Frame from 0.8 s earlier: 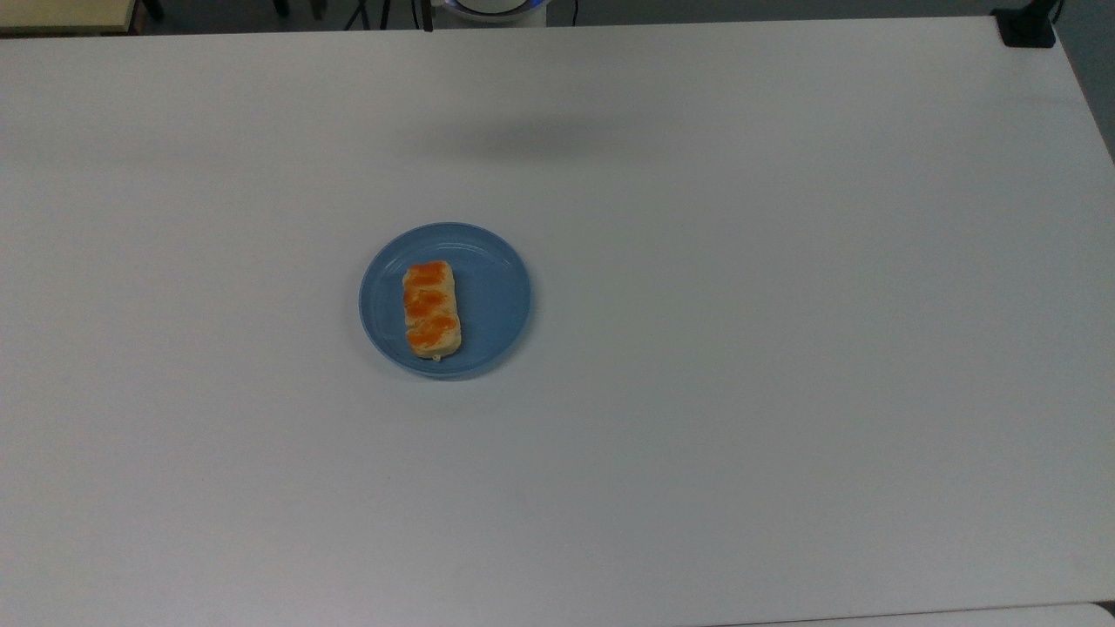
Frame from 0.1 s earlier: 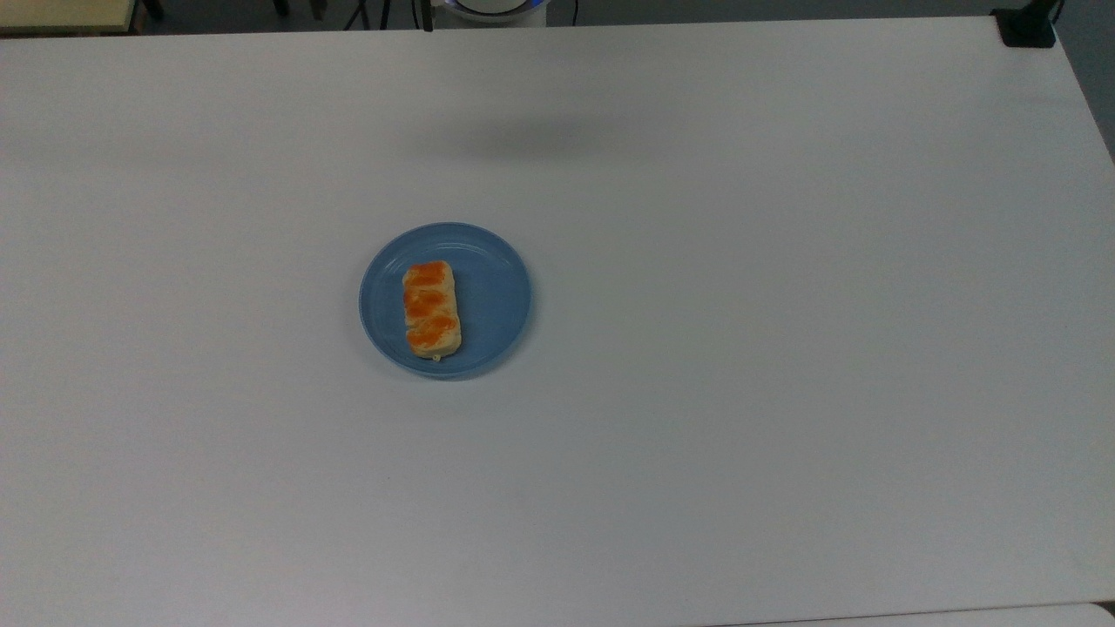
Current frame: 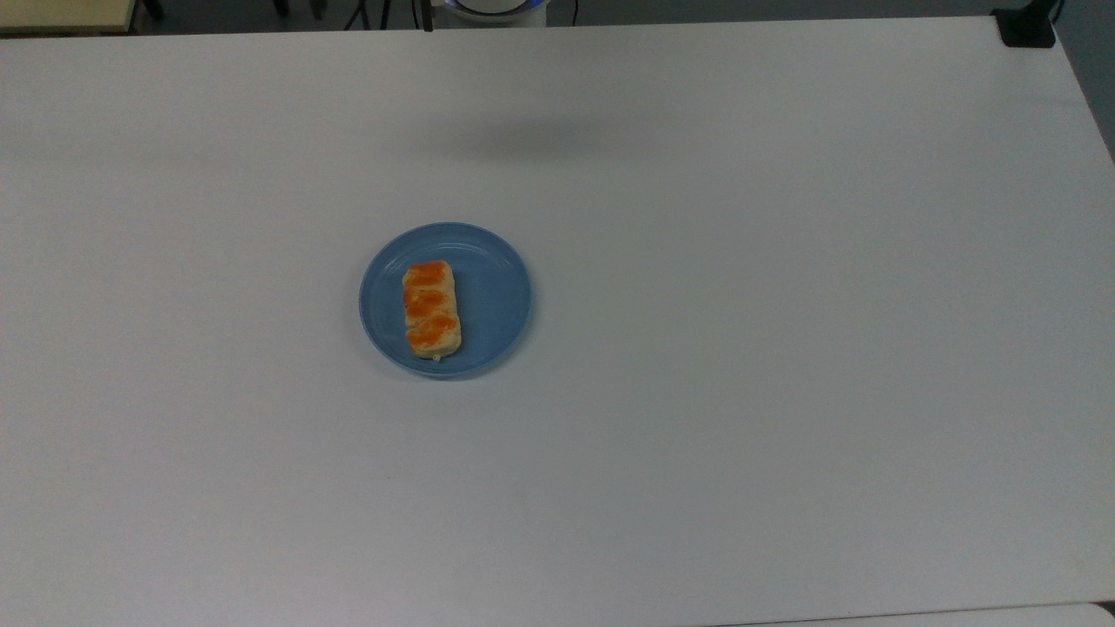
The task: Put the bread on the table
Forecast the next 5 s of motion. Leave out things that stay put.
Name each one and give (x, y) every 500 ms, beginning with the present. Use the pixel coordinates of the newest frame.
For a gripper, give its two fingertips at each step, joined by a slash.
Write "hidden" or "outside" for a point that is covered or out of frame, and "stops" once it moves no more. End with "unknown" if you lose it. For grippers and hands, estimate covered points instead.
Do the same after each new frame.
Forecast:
toasted bread roll: (432, 310) (432, 310) (432, 310) (432, 310) (432, 310) (431, 312) (325, 268) (225, 241) (199, 268) stops
gripper: (324, 16)/(424, 26) (318, 44)/(416, 54) (339, 169)/(426, 177) (367, 281)/(444, 284) (391, 295)/(466, 296) (419, 303)/(441, 303) (320, 249)/(342, 249) (193, 225)/(215, 226) (186, 261)/(210, 262) (111, 220)/(193, 230) (157, 92)/(242, 123)

